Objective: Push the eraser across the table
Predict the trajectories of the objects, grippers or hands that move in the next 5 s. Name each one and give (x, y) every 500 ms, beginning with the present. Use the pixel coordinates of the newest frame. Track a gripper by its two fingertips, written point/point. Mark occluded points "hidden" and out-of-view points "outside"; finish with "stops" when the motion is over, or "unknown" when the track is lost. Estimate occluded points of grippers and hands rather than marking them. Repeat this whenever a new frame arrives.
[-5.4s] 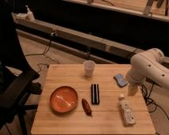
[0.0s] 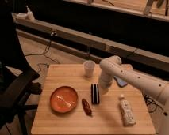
black eraser with white stripes: (95, 94) (95, 94) (94, 94) (93, 94) (93, 94) (92, 94) (91, 94) (91, 94) (90, 94) stops
robot's right gripper: (102, 96)/(100, 93) (101, 95)/(100, 94) (102, 97)/(101, 95) (104, 94)/(103, 92) (103, 97)/(102, 94) (102, 98)/(101, 95) (100, 99)/(99, 96) (97, 100)/(96, 98) (96, 101)/(94, 98) (94, 101)/(93, 99) (98, 97)/(97, 95)

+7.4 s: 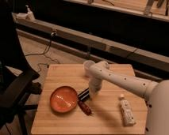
black eraser with white stripes: (87, 94) (87, 93) (87, 92) (86, 92) (86, 91) (86, 91) (85, 91) (84, 90) (83, 88) (82, 88) (78, 88)
orange bowl: (64, 99) (64, 99) (64, 99) (64, 99) (64, 99) (64, 99) (64, 99) (64, 99) (64, 99) (63, 100) (61, 101)
robot's right gripper: (91, 99)/(90, 96) (93, 96)/(92, 95) (99, 95)/(98, 94) (98, 95)/(98, 94) (93, 96)/(93, 95) (91, 97)/(91, 96) (86, 97)/(86, 96) (87, 95)/(87, 94) (92, 89)/(92, 88) (89, 89)/(88, 88) (84, 89)/(84, 89)

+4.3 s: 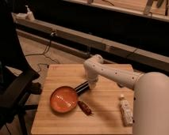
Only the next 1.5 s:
black eraser with white stripes: (83, 88) (81, 87) (75, 88) (70, 88)
orange bowl: (64, 99) (62, 100) (58, 102) (55, 104)
robot's right gripper: (90, 89)/(89, 88) (88, 89)/(87, 88) (76, 90)/(76, 89) (73, 90)/(72, 89)

